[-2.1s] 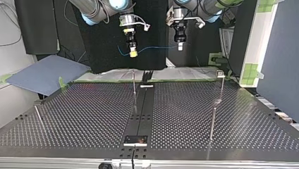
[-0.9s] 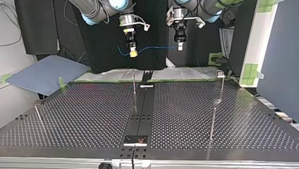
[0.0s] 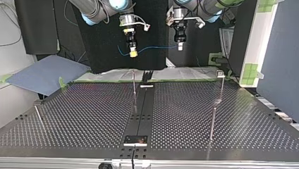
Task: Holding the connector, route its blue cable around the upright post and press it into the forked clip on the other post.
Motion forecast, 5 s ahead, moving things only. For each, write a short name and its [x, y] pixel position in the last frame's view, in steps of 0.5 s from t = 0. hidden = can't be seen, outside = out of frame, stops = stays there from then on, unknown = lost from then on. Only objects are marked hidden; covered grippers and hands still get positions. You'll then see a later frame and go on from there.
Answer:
thin blue cable: [160, 48] [160, 48] [160, 48] [160, 48] [160, 48] [160, 48] [160, 48] [160, 48] [160, 47] [163, 46] [169, 44]
robot's right gripper: [134, 54] [134, 54] [134, 54] [134, 54] [134, 54] [134, 54] [134, 54] [133, 54] [133, 54] [138, 52] [152, 47]

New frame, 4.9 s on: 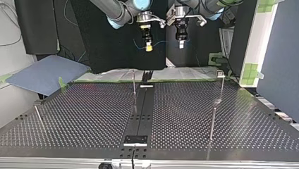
thin blue cable: [168, 44] [171, 44] [171, 49] [174, 57] [178, 66] [183, 75] [189, 86] [192, 95] [195, 103] [195, 108] [192, 110]
robot's left gripper: [181, 47] [181, 49] [189, 53] [197, 59] [204, 66] [217, 76] [233, 90] [245, 104] [249, 122] [245, 128] [243, 129]
robot's right gripper: [149, 47] [155, 48] [150, 52] [148, 62] [148, 74] [146, 84] [143, 92] [147, 101] [151, 109] [148, 112] [141, 113]

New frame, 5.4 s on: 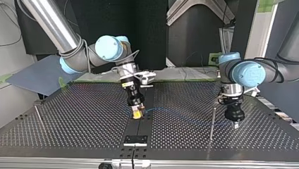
thin blue cable: [190, 112] [188, 111] [184, 106] [182, 100] [181, 94] [180, 91] [178, 89] [176, 87] [175, 86] [174, 86] [172, 86]
robot's left gripper: [237, 127] [227, 122] [221, 122] stops
robot's right gripper: [139, 113] [141, 110] [143, 98] [143, 87] [144, 69] [140, 61] [133, 57] [125, 50] [117, 49] [116, 54] [109, 60]

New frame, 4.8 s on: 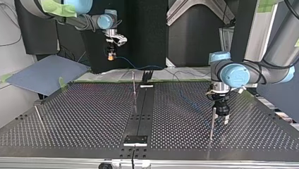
robot's left gripper: [222, 120] [222, 120] [223, 118] [221, 115] [227, 107] [230, 93] [243, 98] [243, 93] [227, 94] [231, 105] [226, 106]
robot's right gripper: [112, 57] [107, 60] [102, 58] [98, 59] [99, 60] stops

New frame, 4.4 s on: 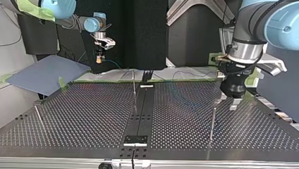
robot's left gripper: [229, 102] [227, 106] [229, 105] [233, 102] [231, 101] [226, 101] [207, 101] [193, 92] [178, 98] [175, 94] [185, 95]

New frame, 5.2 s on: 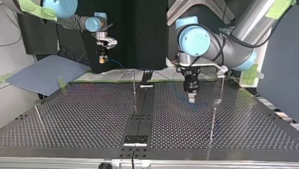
robot's left gripper: [192, 97] [200, 100] [197, 104] [200, 106] [196, 104] [193, 107] [196, 109] [187, 101] [183, 96] [179, 88] [174, 83]

